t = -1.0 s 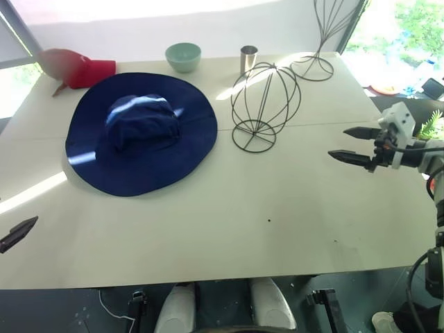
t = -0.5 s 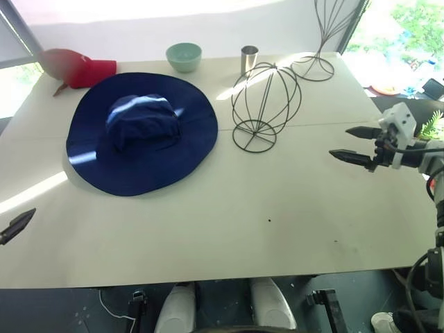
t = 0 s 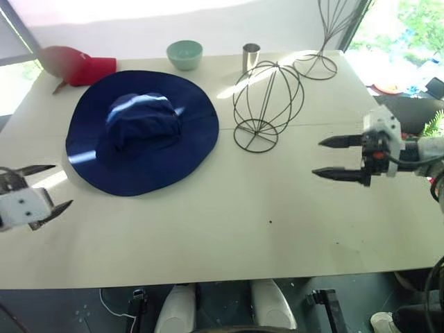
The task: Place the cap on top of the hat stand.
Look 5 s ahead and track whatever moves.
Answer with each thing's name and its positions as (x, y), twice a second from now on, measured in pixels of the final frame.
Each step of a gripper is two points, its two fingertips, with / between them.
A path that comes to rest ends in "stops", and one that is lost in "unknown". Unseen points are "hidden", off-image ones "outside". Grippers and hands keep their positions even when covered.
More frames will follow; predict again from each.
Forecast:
blue wide-brimmed hat: (142, 133) (151, 128) (161, 123) (171, 112) (187, 84) (229, 46) (276, 71) (291, 104) (276, 111) (265, 114) (263, 114)
left gripper: (55, 166)/(73, 200) (89, 159)/(97, 184) (122, 147)/(127, 161) (146, 138)/(148, 140) (165, 108)/(168, 110) (236, 33)/(239, 35) (257, 87)/(255, 89) (275, 121)/(274, 124) (255, 133)/(254, 136) (236, 134)/(236, 143) (197, 114)/(207, 138)
right gripper: (318, 144)/(312, 171) (314, 146)/(309, 177) (319, 140)/(310, 172) (330, 135)/(317, 167) (352, 128)/(335, 158) (376, 116)/(355, 144) (407, 118)/(380, 143) (415, 130)/(387, 154) (412, 132)/(385, 156) (404, 136)/(377, 159) (389, 133)/(364, 160)

